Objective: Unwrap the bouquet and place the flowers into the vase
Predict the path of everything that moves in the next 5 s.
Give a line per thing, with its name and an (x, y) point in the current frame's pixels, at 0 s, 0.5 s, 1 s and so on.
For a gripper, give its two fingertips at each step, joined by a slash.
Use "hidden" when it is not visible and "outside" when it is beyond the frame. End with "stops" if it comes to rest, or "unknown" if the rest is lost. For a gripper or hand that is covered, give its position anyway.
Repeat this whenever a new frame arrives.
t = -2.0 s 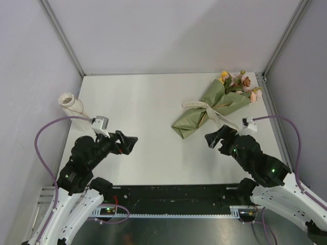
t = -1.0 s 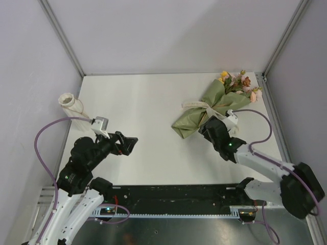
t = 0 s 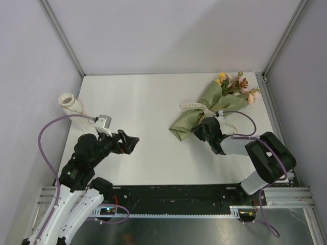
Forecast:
flower bouquet in green wrapping paper: (216, 105) (200, 121) (197, 124) (197, 124) (197, 124) (197, 125) (197, 125) (197, 125) (198, 126) (200, 128) (208, 124)
cream printed ribbon: (206, 112) (193, 132) (191, 137) (191, 137) (192, 138) (192, 138) (192, 138) (192, 138) (192, 139) (192, 139) (199, 133)
robot's left gripper: (123, 135)/(138, 138) (137, 147)/(149, 146) (151, 157)/(162, 157) (158, 157)/(168, 159) (163, 162)/(167, 163) (164, 162)/(164, 162) (164, 162)/(164, 162) (164, 161)/(164, 161) (163, 162)/(163, 162) (158, 163)/(158, 163) (151, 160)/(151, 160)
robot's right gripper: (192, 129)/(192, 129) (184, 154)/(184, 154) (184, 152)/(190, 155) (202, 139)/(208, 141) (195, 141)/(200, 141) (190, 134)/(197, 133) (189, 136)/(196, 136) (190, 137)/(196, 136) (193, 137)/(193, 137) (201, 131)/(201, 131) (214, 119)/(214, 119)

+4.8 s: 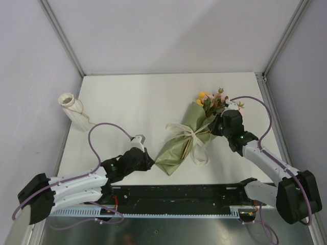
flower bouquet in green wrapping paper: (200, 128) (223, 117) (218, 115) (215, 114) (213, 115) (207, 119) (195, 123) stops
cream printed ribbon: (191, 137) (215, 124) (210, 122) (206, 121) (206, 121) (200, 123) (191, 124) (197, 117) (203, 114) (197, 129) (192, 136)
robot's left gripper: (154, 161)/(154, 161) (147, 159)/(149, 159) (165, 146)/(176, 149) (179, 145)/(189, 149) (184, 149)/(190, 152) (175, 152)/(175, 152) (158, 158)/(158, 158) (155, 157)/(155, 157) (154, 157)/(154, 157) (155, 157)/(155, 157) (158, 159)/(158, 159)
robot's right gripper: (209, 126)/(209, 126) (218, 101)/(218, 101) (202, 107)/(202, 107) (207, 107)/(207, 107) (216, 106)/(216, 106) (214, 106)/(214, 106) (214, 93)/(214, 93) (245, 73)/(245, 73) (262, 64)/(262, 64) (239, 102)/(239, 102) (221, 140)/(225, 144)

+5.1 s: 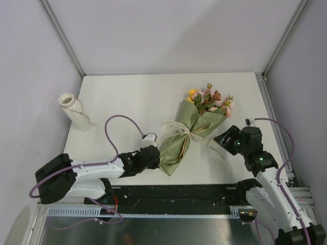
flower bouquet in green wrapping paper: (196, 123) (195, 124) (195, 125) (195, 125) (195, 125) (195, 125) (197, 128) (209, 139) (207, 138) (203, 137) (199, 135)
cream printed ribbon: (191, 136) (191, 137) (191, 138) (191, 138) (191, 139) (191, 138) (196, 135) (197, 139) (192, 138) (187, 136) (185, 130)
robot's right gripper: (215, 139)/(221, 144) (187, 133)/(193, 136) (182, 127)/(187, 131) (183, 129)/(187, 132) (182, 133)/(186, 135) (185, 131)/(185, 131) (195, 118)/(195, 118) (194, 132)/(194, 132) (184, 119)/(184, 119) (169, 108)/(169, 108) (170, 71)/(170, 71)

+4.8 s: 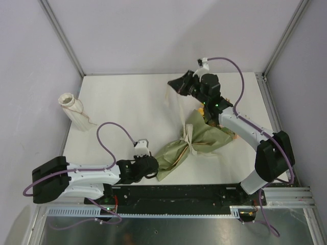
flower bouquet in green wrapping paper: (201, 136) (195, 132) (197, 131) (198, 130) (198, 130) (199, 130) (200, 131) (197, 129) (188, 125) stops
robot's right gripper: (169, 82)/(169, 82) (162, 71)/(163, 72) (184, 114)/(189, 114) (191, 137)/(195, 137) (187, 137)/(190, 136) (189, 137)/(190, 137) (198, 133)/(198, 133) (188, 133)/(188, 133) (178, 129)/(181, 128) (183, 134)/(186, 132) (185, 134)/(185, 134)

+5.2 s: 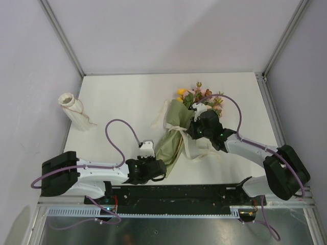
cream printed ribbon: (183, 135) (184, 133) (188, 129) (191, 128) (196, 125) (203, 121) (210, 114) (241, 103) (250, 108) (247, 118) (239, 128)
robot's left gripper: (154, 163)/(154, 163) (154, 163)/(154, 163) (154, 163)/(154, 163) (155, 163)/(155, 163) (156, 164)/(156, 164) (157, 163)/(157, 163) (157, 163)/(157, 163) (157, 163)/(157, 163) (156, 163)/(156, 163) (153, 162)/(158, 161) (151, 150)/(168, 151)
robot's right gripper: (188, 131)/(188, 131) (195, 124)/(195, 124) (211, 112)/(211, 112) (227, 105)/(227, 105) (230, 98)/(230, 98) (251, 88)/(251, 88) (263, 78)/(263, 78) (293, 56)/(293, 56) outside (270, 97)/(270, 97) (246, 132)/(248, 137)

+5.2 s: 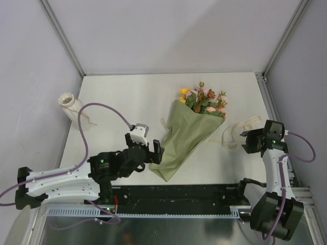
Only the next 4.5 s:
cream printed ribbon: (235, 132) (235, 132) (235, 132) (235, 132) (235, 132) (239, 131) (251, 122) (256, 105) (243, 97) (240, 93)
robot's left gripper: (145, 144)/(163, 148) (132, 142)/(150, 149) (120, 141)/(138, 146) (118, 141)/(136, 146) (114, 140)/(132, 144) (114, 140)/(132, 144) (122, 143)/(140, 148) (126, 138)/(145, 141) (129, 137)/(147, 142) (128, 133)/(146, 139)
robot's right gripper: (241, 135)/(243, 144) (236, 142)/(236, 153) (235, 140)/(235, 150) (235, 134)/(235, 146) (235, 135)/(235, 146) (243, 137)/(243, 137) (269, 99)/(269, 99) (273, 63)/(273, 63) (255, 62)/(255, 62) (252, 51)/(252, 51)

